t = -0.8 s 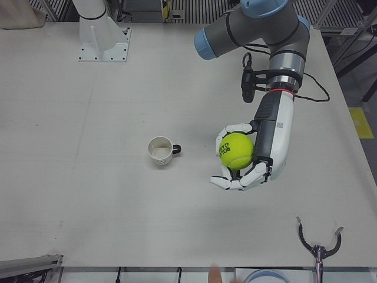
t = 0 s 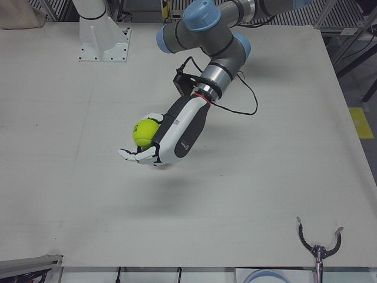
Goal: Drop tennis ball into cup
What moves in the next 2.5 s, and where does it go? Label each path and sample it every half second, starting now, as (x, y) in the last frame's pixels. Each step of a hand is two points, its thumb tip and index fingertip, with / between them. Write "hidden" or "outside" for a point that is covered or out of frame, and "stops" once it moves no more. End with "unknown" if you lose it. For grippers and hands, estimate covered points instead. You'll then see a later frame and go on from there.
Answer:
yellow tennis ball: (147, 133) (135, 129) (141, 129) hidden hidden hidden
white robot hand: (137, 127)/(119, 152) (127, 120)/(110, 146) (129, 114)/(122, 165) (130, 109)/(128, 174) (129, 105)/(132, 178) (128, 103)/(134, 181)

